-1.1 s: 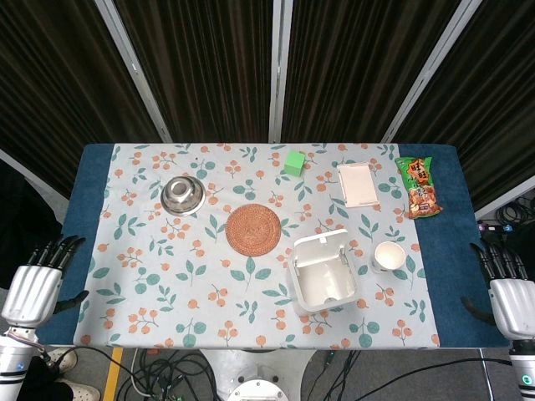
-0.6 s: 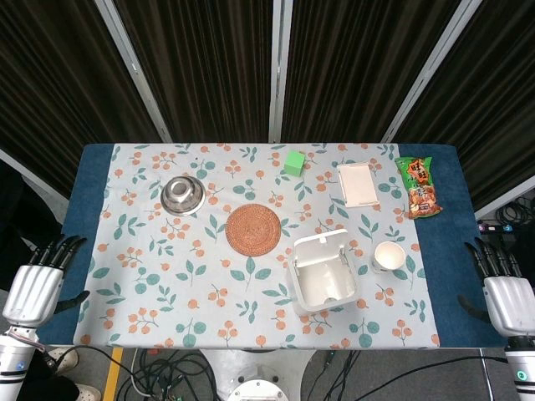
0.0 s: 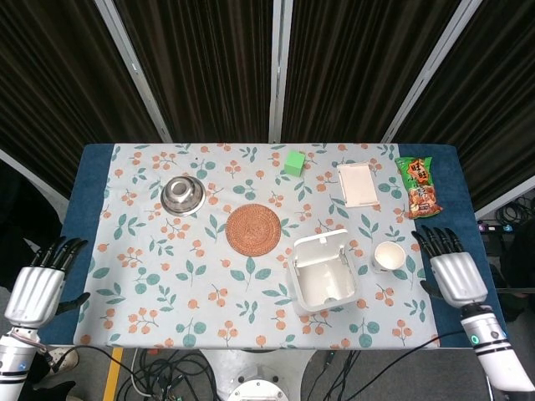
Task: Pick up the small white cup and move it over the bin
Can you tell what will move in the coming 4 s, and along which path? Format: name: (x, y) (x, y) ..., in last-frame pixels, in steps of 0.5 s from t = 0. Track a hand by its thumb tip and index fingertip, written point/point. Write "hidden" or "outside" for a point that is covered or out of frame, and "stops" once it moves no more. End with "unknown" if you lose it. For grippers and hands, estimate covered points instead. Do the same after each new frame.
small white paper cup: (388, 257) (388, 257) (388, 257) (388, 257) (390, 255) (381, 250) (336, 278) (318, 286) (311, 290)
right robot hand: (420, 282)/(412, 232) (392, 279)/(375, 232) (386, 279)/(369, 236) (386, 274)/(371, 237) (389, 268)/(378, 240) (382, 266)/(368, 234) (342, 294)/(320, 264) (377, 301)/(358, 249) (463, 290)/(466, 233)

